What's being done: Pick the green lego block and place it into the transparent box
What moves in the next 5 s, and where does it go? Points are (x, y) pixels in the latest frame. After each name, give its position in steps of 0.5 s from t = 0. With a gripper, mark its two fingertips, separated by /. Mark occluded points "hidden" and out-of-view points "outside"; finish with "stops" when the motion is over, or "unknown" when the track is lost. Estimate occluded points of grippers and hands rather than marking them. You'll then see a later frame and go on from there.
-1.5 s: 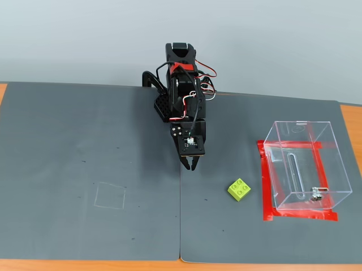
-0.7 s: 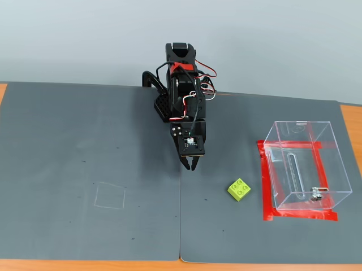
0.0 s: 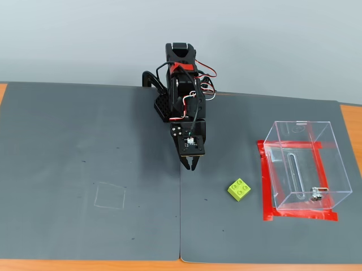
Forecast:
gripper: (190, 170)/(190, 170) (190, 170)/(190, 170) (190, 170)/(190, 170) (190, 170)/(190, 170) (190, 170)/(190, 170) (190, 170)/(190, 170) (190, 170)/(190, 170) (197, 168)/(196, 168) (207, 167)/(206, 167) (217, 170)/(208, 174) (225, 175)/(213, 182)

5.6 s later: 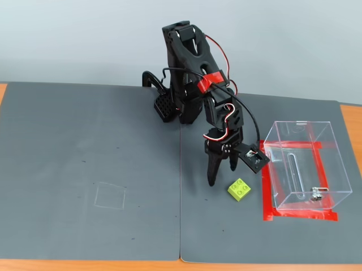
green lego block: (239, 190) (239, 190) (239, 190) (239, 190) (239, 190) (239, 190) (239, 190) (240, 190) (240, 190) (246, 187) (253, 184)
gripper: (233, 173)/(218, 185) (236, 176)/(221, 188) (239, 179)/(224, 191) (247, 182)/(232, 194) (247, 184)/(233, 196) (248, 186)/(233, 198) (247, 187)/(233, 199) (245, 188)/(236, 194) (245, 188)/(236, 194) (244, 188)/(237, 193) (254, 188)/(245, 193)

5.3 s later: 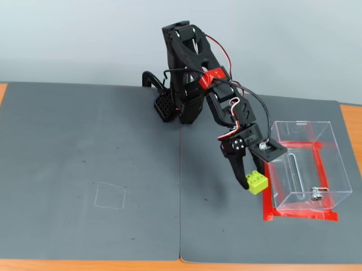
green lego block: (257, 182) (288, 159) (320, 135) (325, 139) (313, 165) (309, 166) stops
gripper: (262, 182)/(253, 188) (295, 157)/(287, 163) (322, 133)/(319, 141) (325, 136)/(323, 145) (325, 135)/(321, 150) (322, 142)/(321, 145) (279, 158)/(278, 158) (223, 166)/(223, 166) (198, 173)/(198, 173) (191, 174)/(191, 174) (189, 171)/(189, 171)

